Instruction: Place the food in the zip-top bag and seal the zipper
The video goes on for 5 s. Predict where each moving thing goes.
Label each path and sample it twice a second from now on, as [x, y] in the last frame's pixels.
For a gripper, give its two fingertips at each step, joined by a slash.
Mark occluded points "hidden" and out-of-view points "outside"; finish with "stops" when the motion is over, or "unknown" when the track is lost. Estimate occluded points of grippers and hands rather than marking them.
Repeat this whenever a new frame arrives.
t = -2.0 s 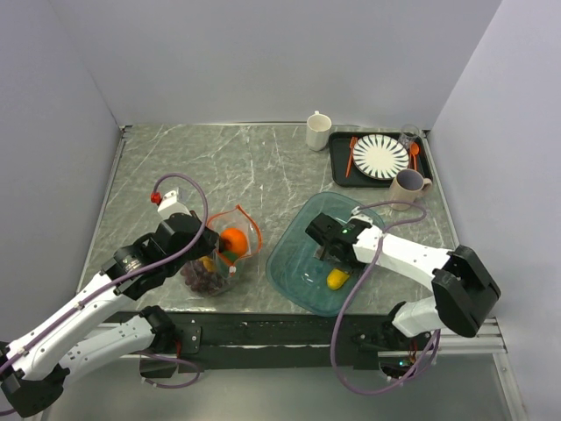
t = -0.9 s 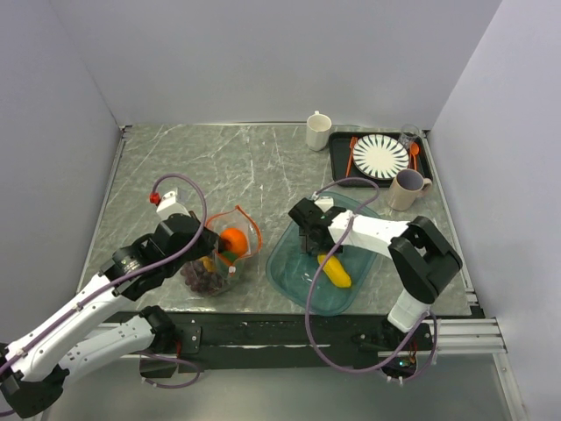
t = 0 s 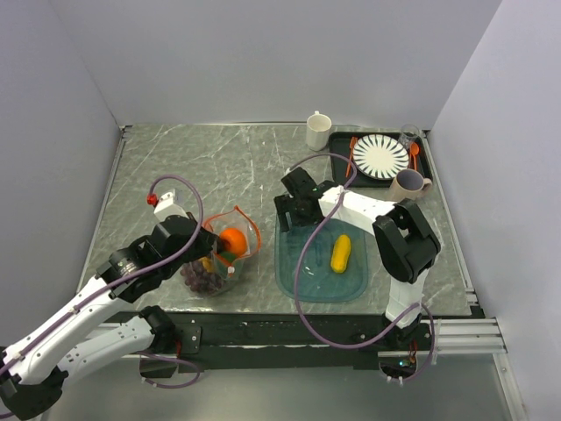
yellow squash: [341, 253] [341, 253] [341, 253] [340, 253] [339, 253] [333, 250] [301, 237] [252, 249] [239, 241] [229, 234] [224, 233]
robot's right gripper: [286, 230]/[311, 224] [298, 214]/[326, 211] [318, 230]/[347, 232] [327, 248]/[350, 252] [331, 255]/[347, 258] [331, 254]/[339, 256] [300, 243]/[308, 243] [253, 255]/[260, 252] [240, 248]/[248, 244] [229, 240]/[238, 237] [221, 238]/[230, 236]

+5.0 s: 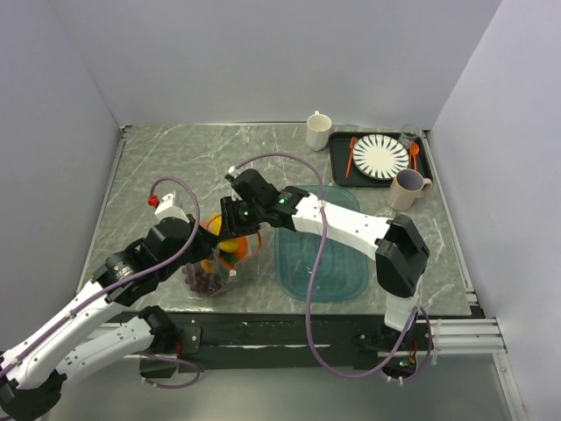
yellow squash: [224, 233] [224, 233] [224, 233] [224, 233] [224, 233] [221, 232] [222, 229] [234, 226] [240, 225] [251, 225] [254, 226]
clear zip-top bag with orange zipper: [222, 253] [221, 253] [221, 252] [220, 252] [220, 252] [220, 250] [226, 247] [239, 245] [244, 243] [249, 244] [254, 245]
orange fruit: [235, 246] [234, 245] [234, 245] [234, 245] [234, 245] [233, 242] [237, 237] [247, 233] [253, 231] [262, 233] [266, 234]
purple grapes: [202, 278] [202, 278] [202, 278] [202, 278] [202, 278] [205, 278] [215, 277] [233, 275] [237, 274] stops
robot's left gripper: [218, 238]/[218, 238] [216, 238]/[216, 238] [214, 238]/[214, 238] [214, 238]/[214, 238] [214, 238]/[214, 238] [216, 239]/[216, 239] [227, 239]/[227, 239] [244, 240]/[246, 240] [237, 238]/[249, 236] [230, 262]/[239, 257] [247, 269]/[253, 263]
robot's right gripper: [221, 238]/[230, 236] [218, 237]/[235, 234] [242, 226]/[263, 223] [255, 243]/[273, 242] [254, 246]/[261, 247] [250, 243]/[250, 243] [240, 232]/[240, 232] [246, 232]/[246, 232] [255, 228]/[255, 228] [265, 232]/[265, 232] [287, 241]/[287, 241]

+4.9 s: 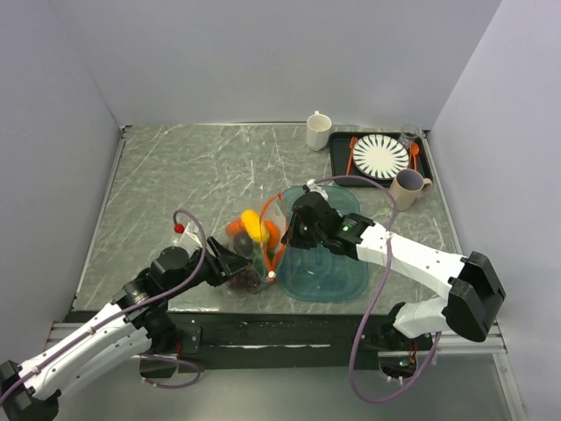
purple grapes: [241, 275] [241, 275] [241, 274] [240, 272] [238, 269] [235, 264] [232, 260] [230, 258] [227, 256] stops
robot's left gripper: [245, 267]/[252, 261] [251, 273]/[255, 265] [256, 280]/[262, 272] [262, 277]/[266, 269] [267, 283]/[271, 275] [264, 275]/[265, 266] [263, 268]/[263, 268] [251, 270]/[251, 270] stops
robot's right gripper: [284, 240]/[284, 240] [292, 244]/[292, 244] [285, 237]/[285, 237] [284, 236]/[284, 236] [284, 236]/[284, 236] [283, 237]/[283, 237] [283, 237]/[283, 237] [275, 236]/[288, 239] [261, 271]/[273, 272] [256, 278]/[267, 279] [255, 273]/[262, 273]

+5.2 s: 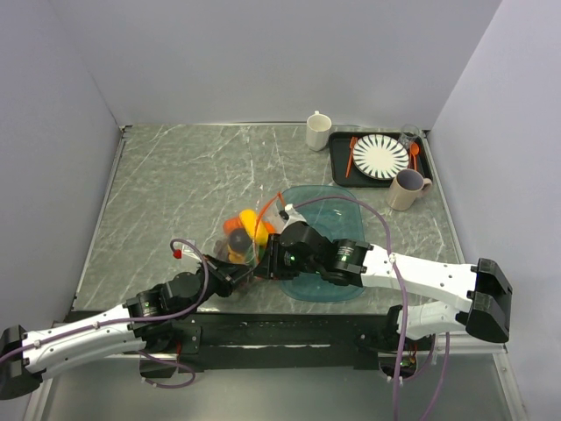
robot's left gripper: [253, 266]/[253, 266] [252, 267]/[253, 265] [258, 272]/[259, 265] [257, 271]/[256, 264] [262, 274]/[261, 266] [263, 270]/[260, 261] [266, 270]/[264, 262] [265, 274]/[263, 265] [266, 270]/[264, 261] [265, 265]/[265, 265] [260, 264]/[260, 264]
robot's right gripper: [255, 272]/[262, 272] [258, 272]/[260, 272] [260, 273]/[261, 273] [265, 270]/[266, 270] [268, 266]/[269, 267] [270, 263]/[271, 263] stops

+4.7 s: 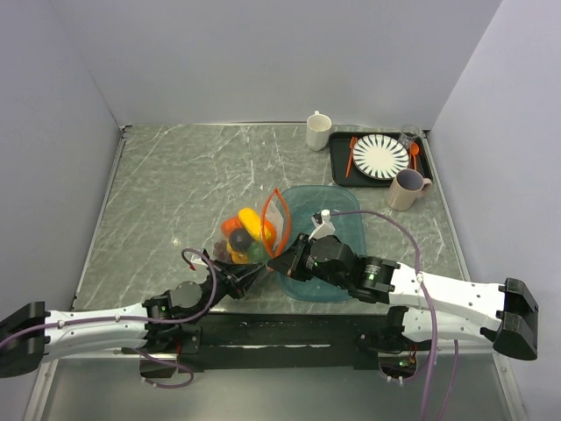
robot's left gripper: [263, 263]/[263, 263] [263, 270]/[259, 259] [268, 270]/[259, 250] [266, 266]/[261, 254] [259, 261]/[259, 261] [259, 263]/[259, 263] [260, 265]/[260, 265] [261, 267]/[261, 267] [259, 268]/[257, 262] [264, 270]/[262, 264] [264, 266]/[262, 260]

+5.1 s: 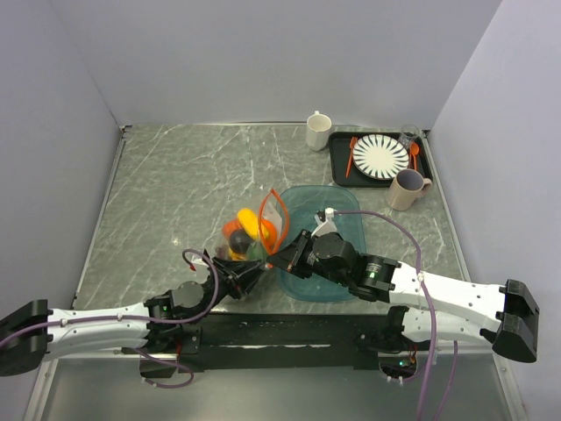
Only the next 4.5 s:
purple grapes: [226, 253] [226, 253] [226, 253] [226, 253] [226, 253] [226, 254] [226, 256] [228, 260] [233, 267] [235, 270]
robot's left gripper: [264, 266]/[262, 261] [266, 264]/[266, 262] [265, 262]/[265, 262] [268, 266]/[268, 266] [265, 265]/[265, 265] [267, 268]/[267, 268] [266, 270]/[266, 270] [265, 271]/[265, 271] [260, 278]/[261, 272] [255, 262]/[265, 259]

